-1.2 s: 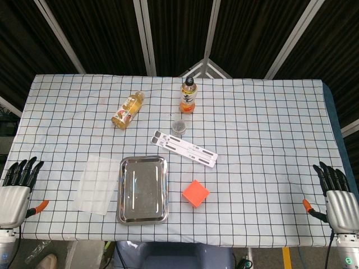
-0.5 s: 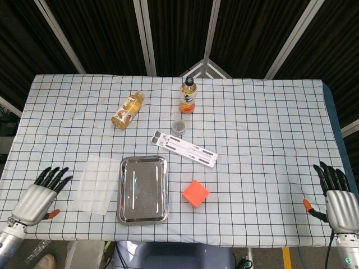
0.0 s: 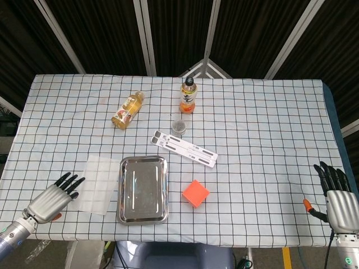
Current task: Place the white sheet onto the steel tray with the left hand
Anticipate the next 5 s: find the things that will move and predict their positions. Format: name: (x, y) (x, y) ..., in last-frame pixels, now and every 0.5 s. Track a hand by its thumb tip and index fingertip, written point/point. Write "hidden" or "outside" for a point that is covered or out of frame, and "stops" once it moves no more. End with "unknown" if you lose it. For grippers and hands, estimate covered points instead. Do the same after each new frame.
white sheet: (96, 184) (96, 184) (97, 184) (99, 183) (102, 175) (122, 172) (148, 182) (151, 189) (149, 189) stops
left robot hand: (61, 215)/(78, 194) (67, 210)/(84, 194) (73, 207)/(89, 193) (81, 202)/(92, 194) (88, 188)/(93, 183) (107, 181)/(111, 176) (131, 197)/(135, 192) (135, 209)/(139, 203) (133, 212)/(140, 204) (124, 216)/(145, 189) (121, 207)/(142, 185)

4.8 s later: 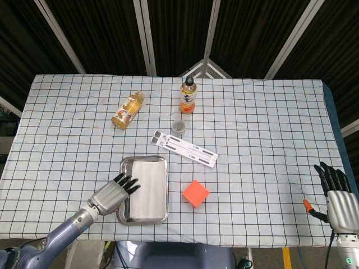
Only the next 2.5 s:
left robot hand: (119, 208)/(140, 186) (125, 204)/(146, 183) (125, 205)/(145, 184) (124, 205)/(144, 184) (123, 205)/(144, 183) (124, 206)/(145, 181)

